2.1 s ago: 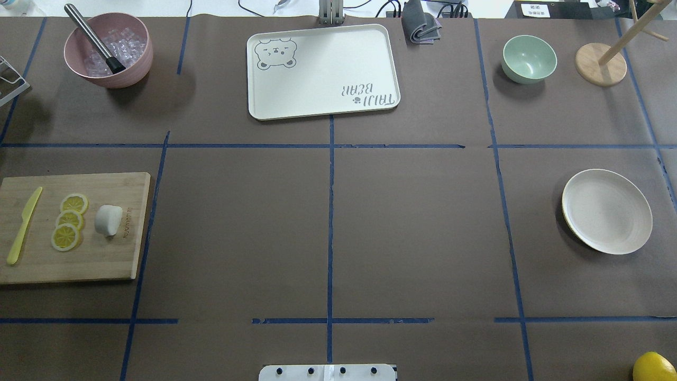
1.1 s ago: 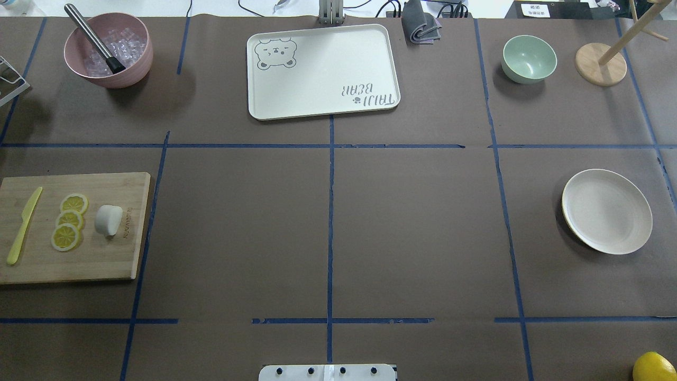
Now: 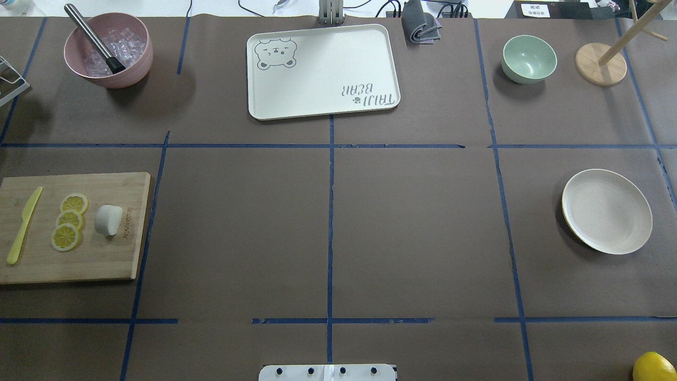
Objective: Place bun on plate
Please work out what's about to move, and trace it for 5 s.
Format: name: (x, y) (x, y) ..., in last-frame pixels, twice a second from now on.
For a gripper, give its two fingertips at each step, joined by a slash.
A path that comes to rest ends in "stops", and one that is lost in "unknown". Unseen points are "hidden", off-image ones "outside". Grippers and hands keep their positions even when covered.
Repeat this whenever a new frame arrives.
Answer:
round cream plate: (607, 212) (607, 212) (607, 212) (607, 212) (607, 212) (607, 212) (607, 212) (607, 212) (551, 202) (448, 184) (364, 183)
robot's right gripper: outside outside outside (673, 211)/outside (652, 214)/outside (638, 210)/(670, 214) (635, 211)/(661, 215) (640, 214)/(646, 215) (617, 202)/(619, 202) (511, 174)/(512, 175) (387, 194)/(389, 194)

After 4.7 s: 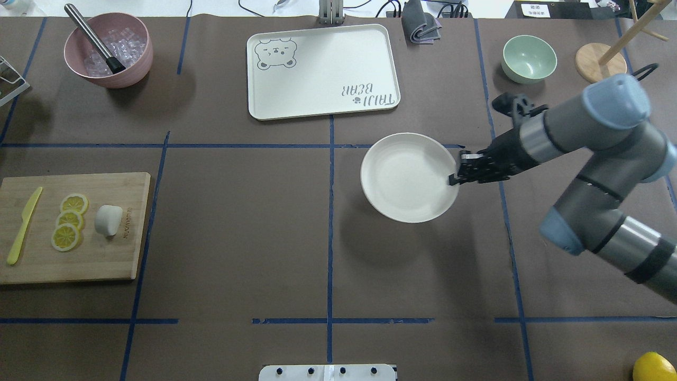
round cream plate: (409, 177) (336, 187) (327, 194) (327, 198) stops
white bun: (109, 220) (109, 220) (109, 220) (109, 220) (109, 220) (109, 220) (109, 220) (109, 220) (109, 220) (117, 219) (162, 209)
robot's left gripper: outside outside outside outside outside (10, 182)/(49, 188) (74, 197)/(113, 203) (85, 208)/(123, 215) (89, 216)/(126, 223) (101, 221)/(124, 226) (117, 217)/(134, 220)
robot's right gripper: (451, 182)/(452, 182) (373, 196)/(374, 196) (369, 203)/(370, 204) (366, 204)/(373, 206) (395, 175)/(423, 187) (494, 135)/(524, 153) (571, 139)/(604, 145) (636, 134)/(674, 130) (661, 143)/outside stops

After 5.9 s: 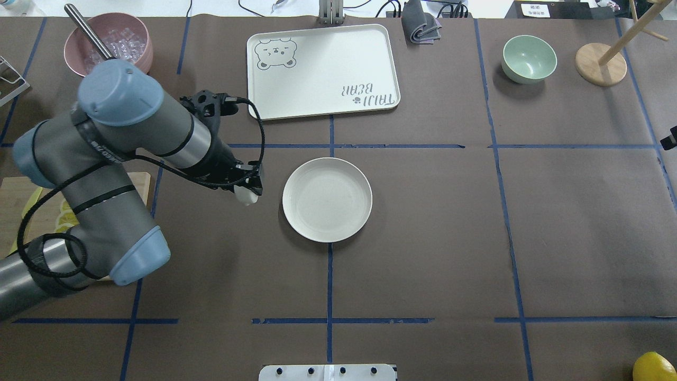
white bun: (246, 192) (302, 192) hidden hidden hidden hidden (332, 196) stops
robot's left gripper: (244, 190)/(262, 190) (297, 190)/(314, 191) (321, 192)/(338, 193) (324, 198)/(342, 199) (319, 197)/(349, 199) (290, 184)/(330, 187) (183, 174)/(224, 184) (8, 161)/(47, 176) outside outside outside
robot's right gripper: (666, 146)/outside (667, 147)/outside (667, 147)/outside (667, 147)/outside (667, 147)/outside (668, 148)/outside outside outside outside outside outside

